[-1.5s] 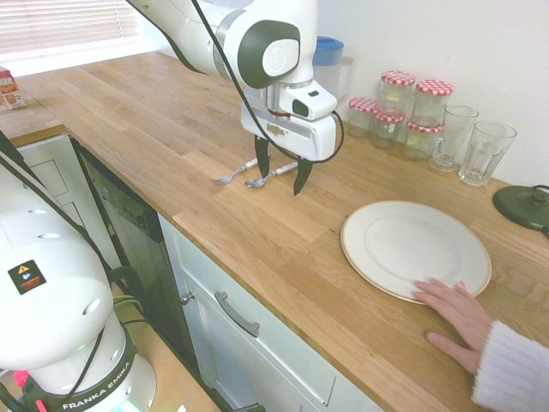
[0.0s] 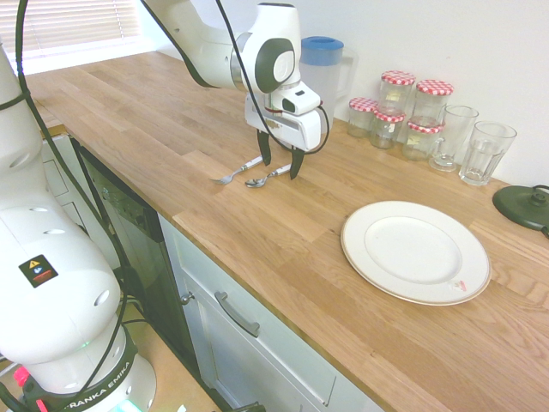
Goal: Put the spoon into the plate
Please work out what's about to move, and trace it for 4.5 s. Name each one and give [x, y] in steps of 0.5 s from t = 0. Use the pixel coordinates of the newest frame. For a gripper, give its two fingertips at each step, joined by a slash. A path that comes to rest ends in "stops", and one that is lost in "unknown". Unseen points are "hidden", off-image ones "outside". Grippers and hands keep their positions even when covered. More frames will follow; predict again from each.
metal spoon with white handle: [271, 175] [271, 175] [271, 175] [271, 174] [272, 172] [300, 160] [346, 180] [391, 228] [410, 243] [417, 245]
robot gripper: [267, 166]/[292, 179] [275, 168]/[294, 179] [278, 168]/[288, 174] [279, 167]/[286, 172] [280, 166]/[286, 170] [308, 155]/[314, 159] [356, 172]/[363, 176] [401, 218]/[409, 222] [417, 236]/[425, 240] [424, 237]/[431, 241]

